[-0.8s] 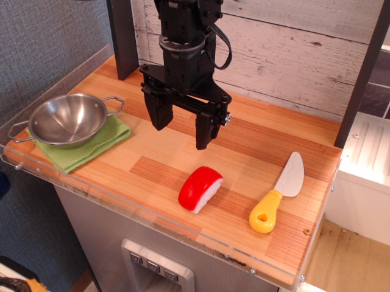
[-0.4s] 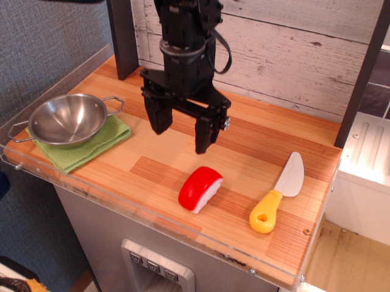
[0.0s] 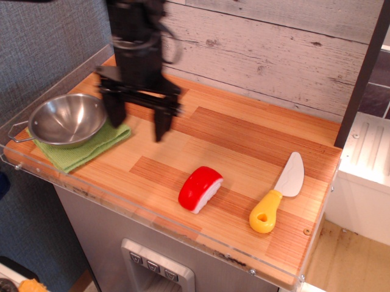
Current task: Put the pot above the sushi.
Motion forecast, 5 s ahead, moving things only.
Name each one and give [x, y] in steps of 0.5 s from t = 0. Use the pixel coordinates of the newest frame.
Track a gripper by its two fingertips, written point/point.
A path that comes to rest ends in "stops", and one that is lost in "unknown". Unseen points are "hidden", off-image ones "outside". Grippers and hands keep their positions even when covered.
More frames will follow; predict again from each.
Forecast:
silver two-handled pot: [68, 120] [68, 120] [68, 120] [68, 122] [95, 109] [185, 87] [244, 113] [237, 122] [233, 128] stops
black robot gripper: [117, 127]/[158, 141] [89, 132]/[129, 145] [77, 136]/[113, 148] [87, 131]/[106, 140] [115, 109]/[123, 114] [203, 90]/[210, 95] [266, 120]/[273, 127] [261, 128]/[280, 142] [245, 116]/[281, 136] [212, 100]/[257, 120] [192, 102]/[238, 120]

